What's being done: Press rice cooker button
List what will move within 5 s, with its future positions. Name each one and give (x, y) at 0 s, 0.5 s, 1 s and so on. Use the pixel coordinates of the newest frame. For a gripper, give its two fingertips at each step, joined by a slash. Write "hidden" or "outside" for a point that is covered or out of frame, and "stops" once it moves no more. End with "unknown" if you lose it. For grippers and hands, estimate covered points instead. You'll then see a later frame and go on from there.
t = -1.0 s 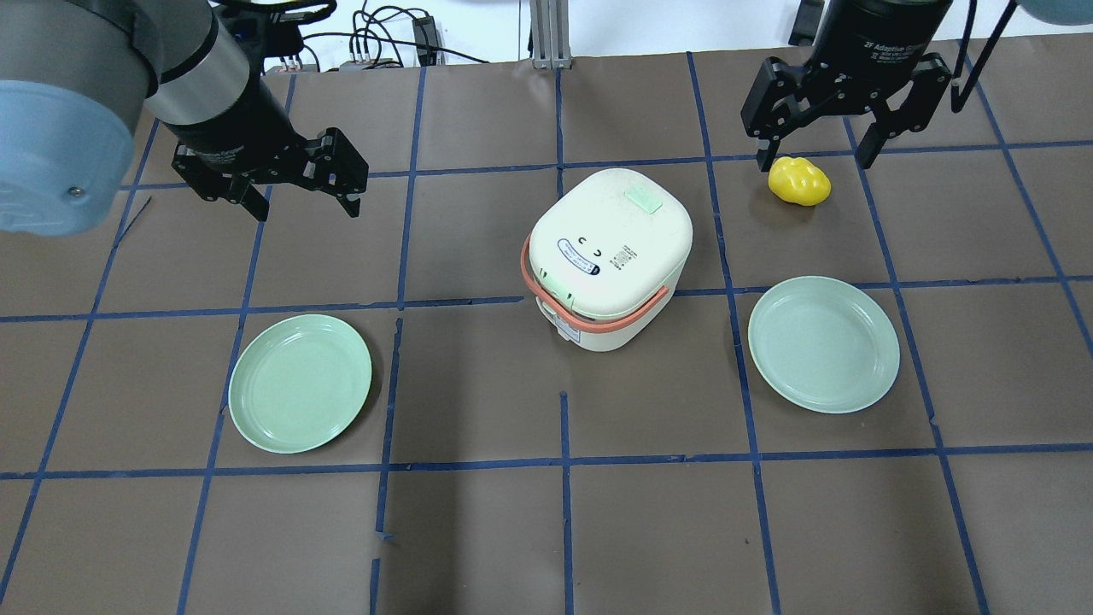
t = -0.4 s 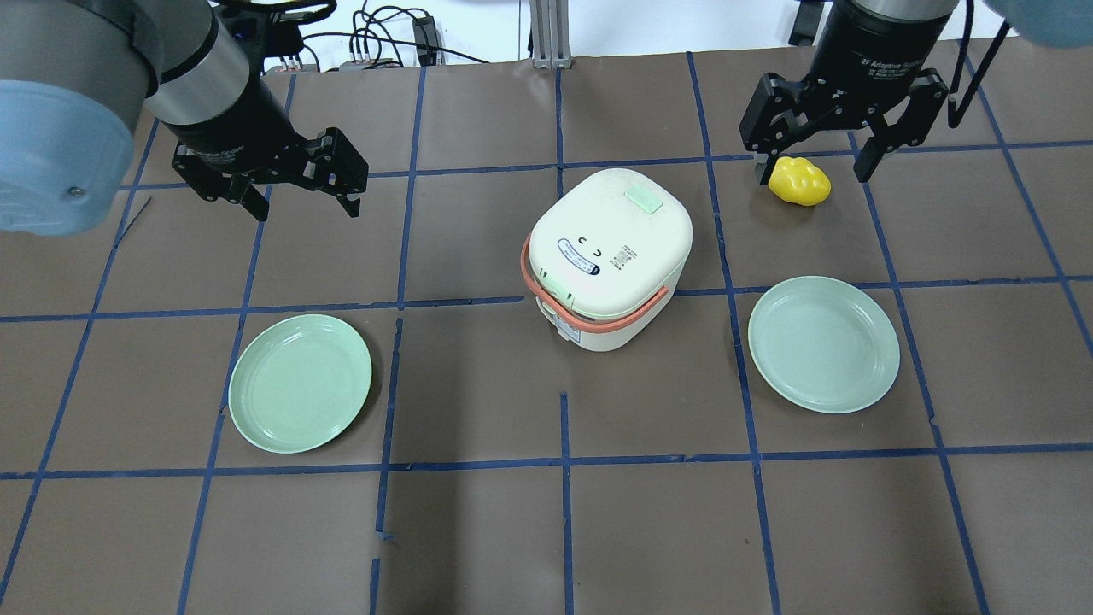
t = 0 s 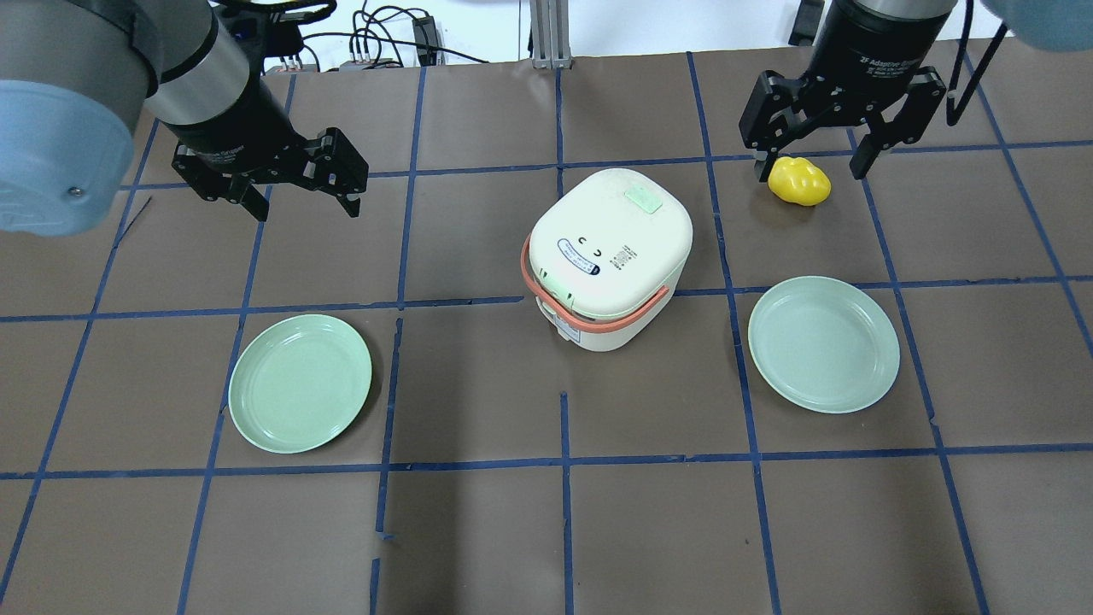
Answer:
robot's right gripper: (762, 175)/(852, 173) (700, 169)/(782, 167) (654, 188)/(700, 187) (655, 187)/(657, 187) (648, 184)/(648, 184) (648, 188)/(648, 188) (647, 191)/(647, 191) (645, 196)/(646, 196) (645, 198)/(646, 198) (645, 198)/(646, 198) (651, 166)/(656, 166)

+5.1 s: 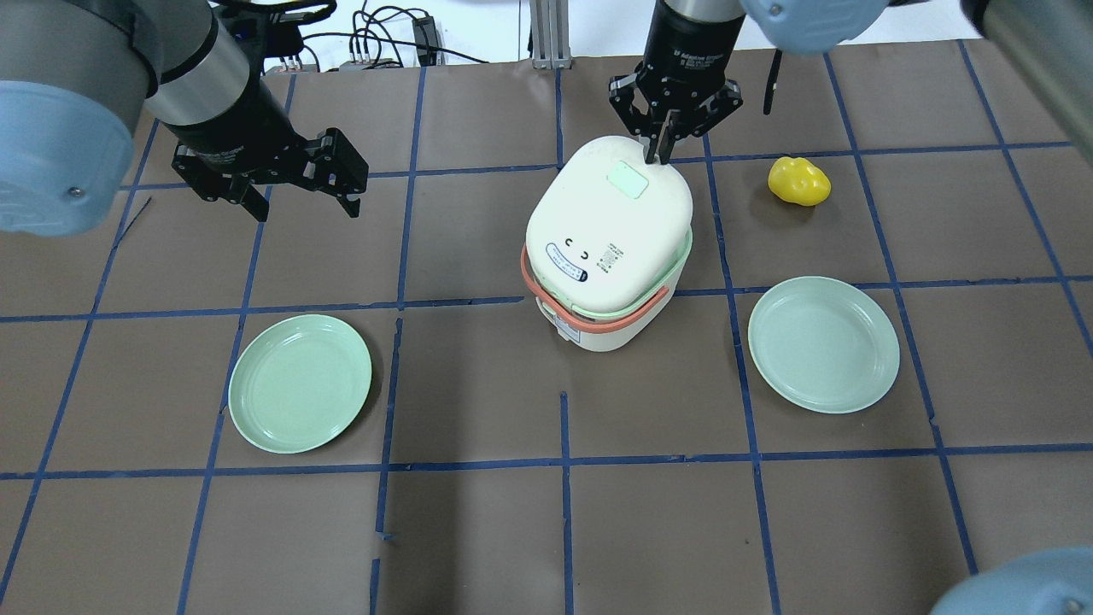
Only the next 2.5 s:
robot's right gripper: (652, 158)/(660, 158) (659, 95)/(732, 97) (702, 99)/(783, 96) (738, 138)/(818, 134) (760, 158)/(841, 156) (764, 156)/(846, 155)

